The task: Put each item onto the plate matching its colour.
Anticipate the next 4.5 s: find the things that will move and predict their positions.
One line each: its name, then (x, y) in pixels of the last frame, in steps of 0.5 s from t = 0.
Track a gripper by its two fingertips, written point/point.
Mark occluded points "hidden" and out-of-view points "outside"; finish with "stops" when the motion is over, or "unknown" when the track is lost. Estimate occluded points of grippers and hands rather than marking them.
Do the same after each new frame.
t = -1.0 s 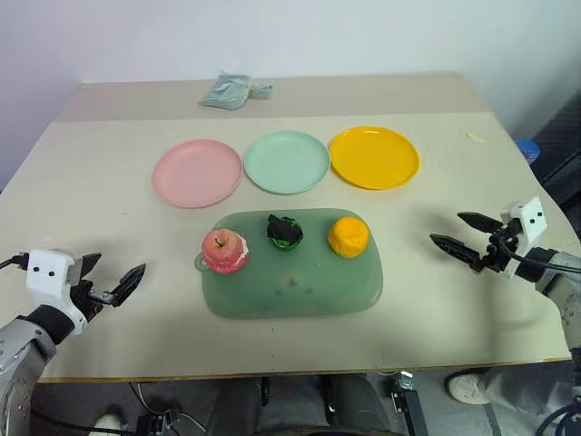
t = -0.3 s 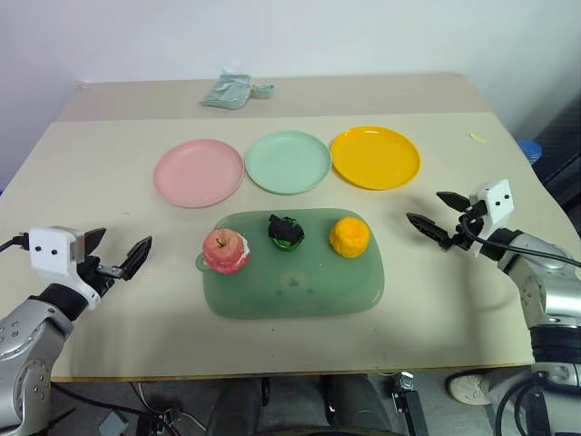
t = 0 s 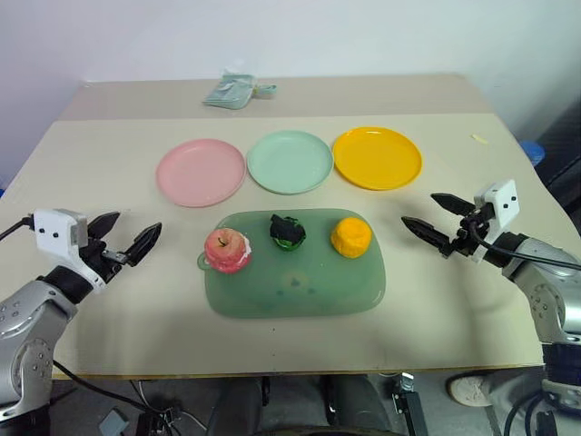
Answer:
red apple: (226, 251) (226, 251) (200, 189) (190, 174) (182, 163) stops
green ball with black tape: (286, 233) (286, 233) (286, 233) (286, 233) (286, 233) (285, 184) (291, 158) (300, 156) (309, 153) (315, 152)
yellow-orange fruit: (350, 237) (350, 237) (350, 237) (350, 237) (350, 237) (350, 237) (351, 231) (360, 202) (369, 173) (375, 155)
left gripper: (120, 213)/(161, 223) (215, 230)/(237, 264) (186, 180)/(212, 199) (168, 180)/(200, 199) (163, 203)/(197, 225) (178, 227)/(211, 253) (195, 239)/(225, 268) (210, 238)/(239, 268) (226, 236)/(253, 267) (232, 234)/(261, 264)
right gripper: (430, 195)/(400, 217) (386, 227)/(368, 263) (383, 224)/(364, 262) (334, 215)/(314, 251) (293, 211)/(275, 245) (292, 162)/(272, 174) (297, 135)/(281, 144) (327, 135)/(309, 148) (356, 136)/(337, 153) (374, 136)/(354, 154)

